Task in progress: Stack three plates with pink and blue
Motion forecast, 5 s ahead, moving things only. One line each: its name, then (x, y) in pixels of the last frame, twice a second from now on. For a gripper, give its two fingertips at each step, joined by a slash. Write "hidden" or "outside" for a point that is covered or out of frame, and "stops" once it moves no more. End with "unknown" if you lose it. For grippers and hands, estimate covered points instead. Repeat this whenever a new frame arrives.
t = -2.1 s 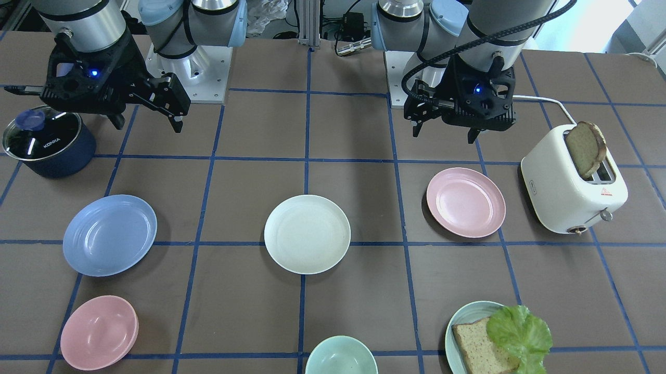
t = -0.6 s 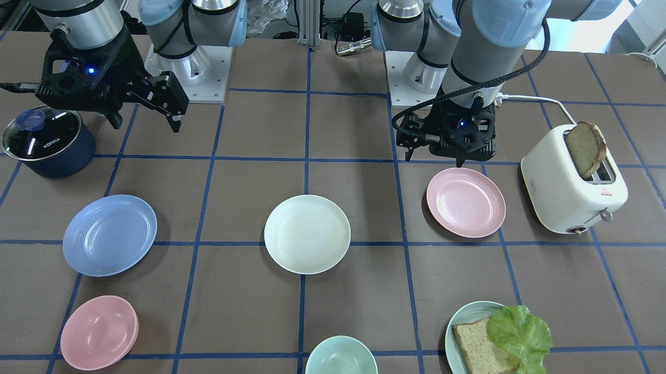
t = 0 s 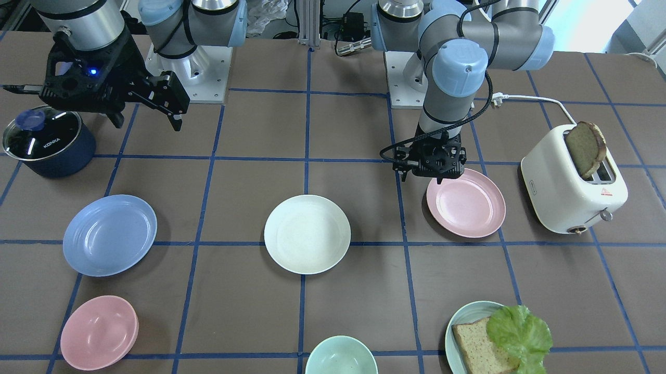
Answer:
pink plate: (466, 203) (466, 203) (466, 203) (466, 203) (466, 203) (468, 208) (461, 215) (449, 222) (436, 228) (382, 228) (323, 226)
robot's left gripper: (435, 182)/(402, 179) (434, 186)/(409, 184) (433, 190)/(416, 189) (439, 194)/(422, 194) (437, 199)/(420, 198) (435, 204)/(422, 203) (429, 208)/(427, 208) (416, 213)/(414, 213) (375, 211)/(374, 211) (330, 201)/(329, 201) (291, 196)/(290, 195)
robot's right gripper: (177, 127)/(124, 124) (177, 128)/(124, 125) (173, 130)/(121, 127) (171, 131)/(119, 128) (170, 131)/(118, 128) (171, 131)/(119, 127) (169, 133)/(117, 129) (155, 137)/(101, 131) (105, 163)/(51, 160) (76, 205)/(25, 210) (72, 224)/(26, 231)

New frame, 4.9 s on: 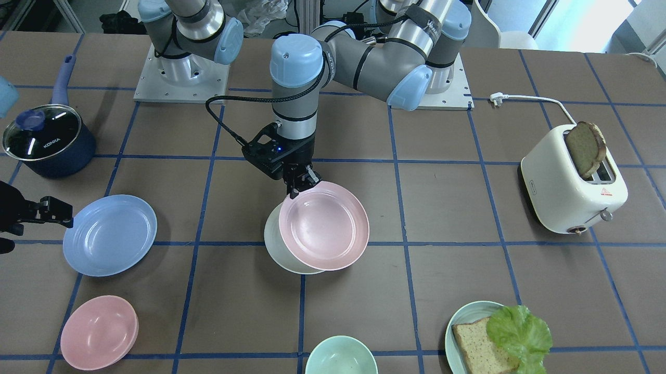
pink plate: (324, 225) (317, 227) (310, 228) (308, 230) (309, 231) (309, 232) (309, 232) (309, 232) (309, 232) hidden hidden
blue plate: (109, 235) (109, 235) (109, 235) (109, 235) (109, 235) (116, 229) (149, 224) (196, 223) (243, 221) (274, 222) (290, 225)
robot's left gripper: (293, 196)/(292, 195) (280, 197)/(279, 196) (280, 200)/(279, 199) (282, 205)/(270, 194) (281, 196)/(253, 172) (306, 195)/(270, 170) (351, 200)/(306, 178) (385, 191)/(332, 181) (401, 185)/(346, 179) (430, 174)/(376, 164) (446, 162)/(394, 146)
robot's right gripper: (70, 223)/(24, 230) (88, 224)/(45, 230) (92, 233)/(51, 239) (78, 240)/(41, 244) (73, 239)/(63, 240) (76, 232)/(73, 233) (94, 234)/(92, 234) (165, 232)/(163, 232) (219, 219)/(217, 219) (254, 216)/(252, 216) (267, 224)/(265, 224)

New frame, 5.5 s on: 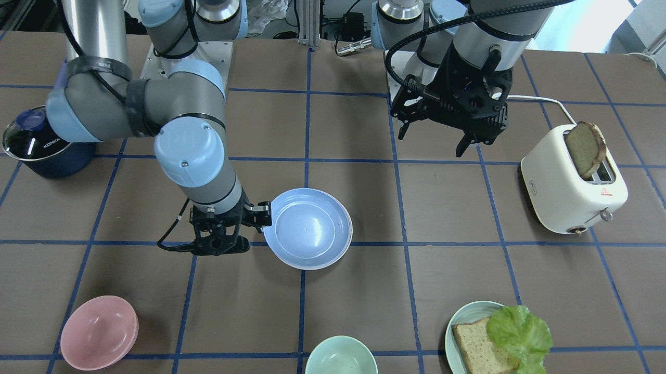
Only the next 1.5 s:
robot's left gripper: (453, 153)/(401, 137) (465, 146)/(413, 135) (466, 128)/(415, 125) (467, 119)/(416, 116)
robot's right gripper: (258, 227)/(230, 229) (209, 193)/(157, 192) (167, 125)/(111, 123) (160, 111)/(103, 109)

